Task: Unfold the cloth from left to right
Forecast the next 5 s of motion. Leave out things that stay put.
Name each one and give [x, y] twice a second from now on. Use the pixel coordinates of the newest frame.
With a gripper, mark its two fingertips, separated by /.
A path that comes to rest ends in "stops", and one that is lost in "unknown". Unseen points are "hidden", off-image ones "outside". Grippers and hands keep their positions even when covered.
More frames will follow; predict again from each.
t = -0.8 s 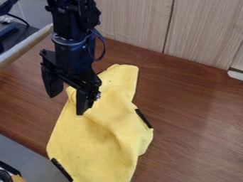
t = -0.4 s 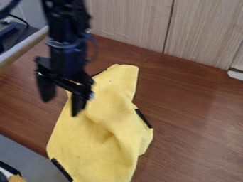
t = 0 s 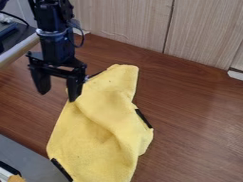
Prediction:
yellow cloth with black tape: [103, 128] [102, 127] [100, 127] [99, 126] [97, 125] [99, 122] [114, 122] [129, 119] [133, 118] [130, 119] [130, 119]
black robot gripper: [44, 94]/[73, 101] [53, 89]/[80, 93] [59, 90]/[79, 94] [64, 92]/[77, 95] [69, 94]/[76, 96] [95, 77]/[101, 79] [143, 73]/[150, 75] [174, 87]/[183, 90] [178, 94]/[193, 102] [167, 91]/[193, 103] [165, 81]/[194, 92]

